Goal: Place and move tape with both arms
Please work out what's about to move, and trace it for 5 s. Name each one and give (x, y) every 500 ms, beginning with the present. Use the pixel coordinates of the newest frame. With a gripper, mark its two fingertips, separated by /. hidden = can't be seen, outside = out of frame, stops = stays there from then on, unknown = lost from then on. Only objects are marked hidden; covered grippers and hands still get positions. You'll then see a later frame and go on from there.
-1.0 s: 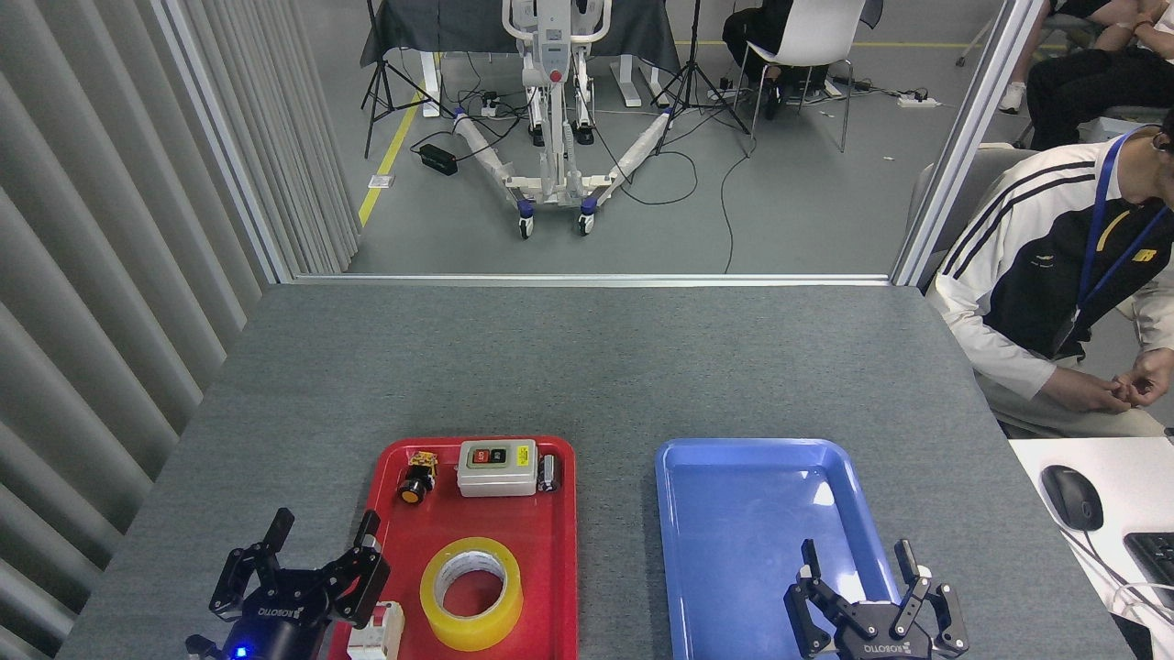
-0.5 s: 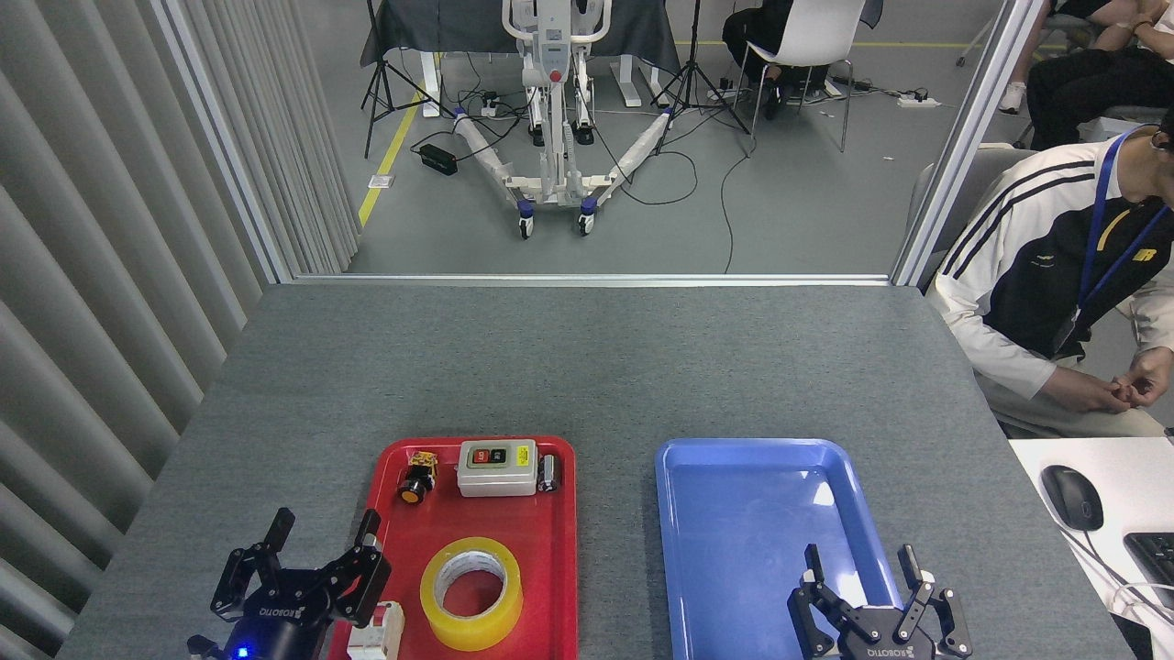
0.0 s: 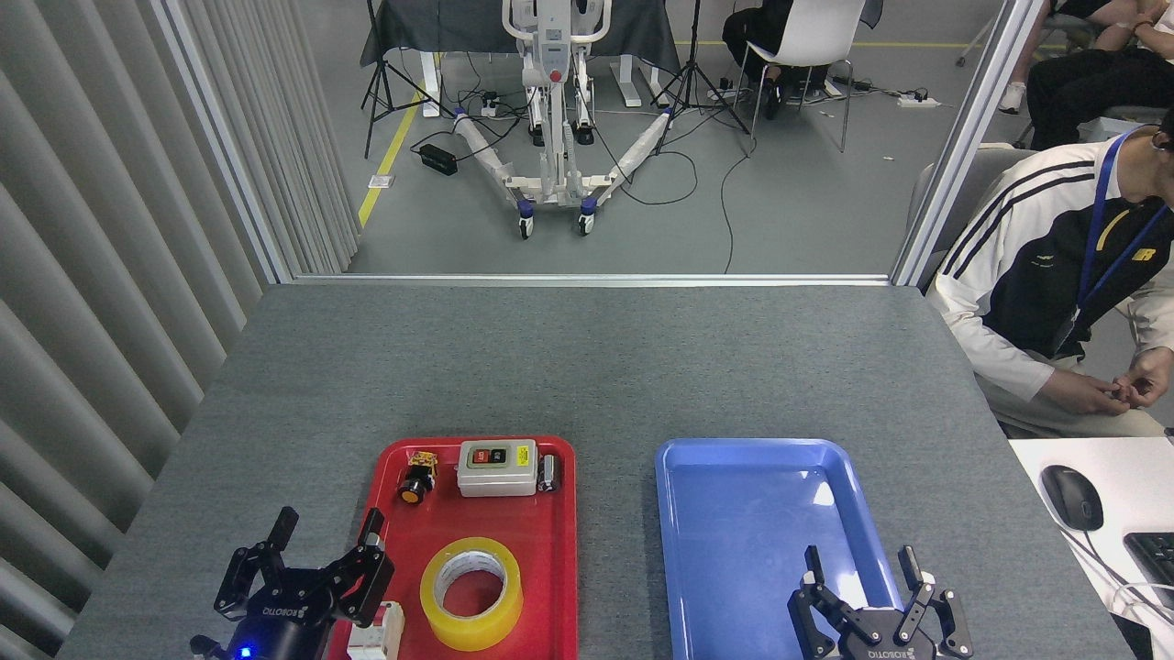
yellow tape roll: (471, 592) (471, 592) (471, 592) (471, 592) (471, 592) (470, 592) (471, 589) (541, 554) (625, 530) (647, 533) (665, 556)
robot's left gripper: (293, 506)/(372, 506) (294, 505)/(372, 506) (292, 500)/(371, 501) (349, 482)/(417, 503) (410, 510)/(463, 551) (421, 529)/(463, 559) (442, 560)/(443, 560) (528, 518)/(528, 518) (605, 506)/(605, 506) (623, 507)/(623, 507) (643, 532)/(643, 532)
robot's right gripper: (901, 545)/(814, 546) (902, 550)/(815, 550) (902, 554)/(815, 553) (902, 555)/(815, 554) (900, 557)/(813, 556) (898, 557)/(811, 557) (898, 559)/(811, 559) (896, 561)/(810, 562) (866, 558)/(784, 577) (759, 574)/(699, 637) (694, 574)/(650, 628)

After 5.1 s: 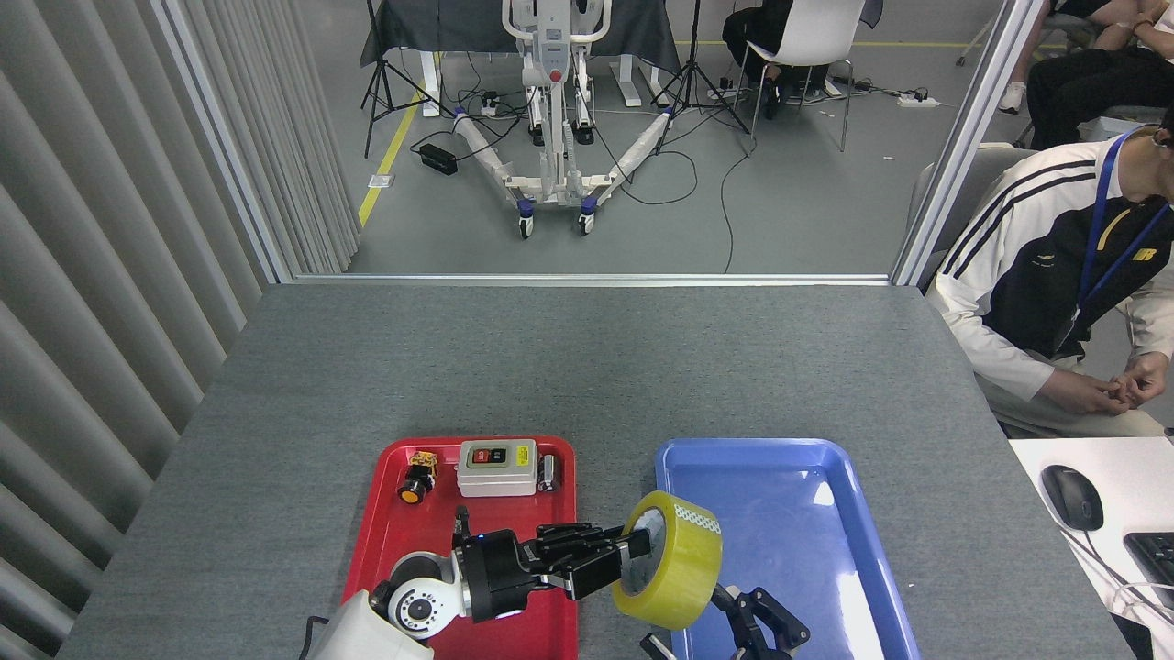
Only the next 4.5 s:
yellow tape roll: (668, 559) (686, 563) (721, 555) (782, 544) (788, 554) (773, 540) stops
robot's left gripper: (645, 535)/(645, 535) (621, 528)/(649, 554) (467, 486)/(498, 509) (370, 512)/(440, 527) (342, 508)/(414, 519) (320, 479)/(395, 490) (312, 476)/(387, 486) (303, 477)/(379, 486) stops
robot's right gripper: (688, 576)/(648, 624) (659, 602)/(659, 602) (700, 569)/(700, 569) (744, 560)/(744, 560) (796, 562)/(730, 592) (798, 508)/(729, 532) (852, 506)/(776, 519) (873, 528)/(794, 532) (888, 518)/(807, 520) (891, 517)/(809, 520)

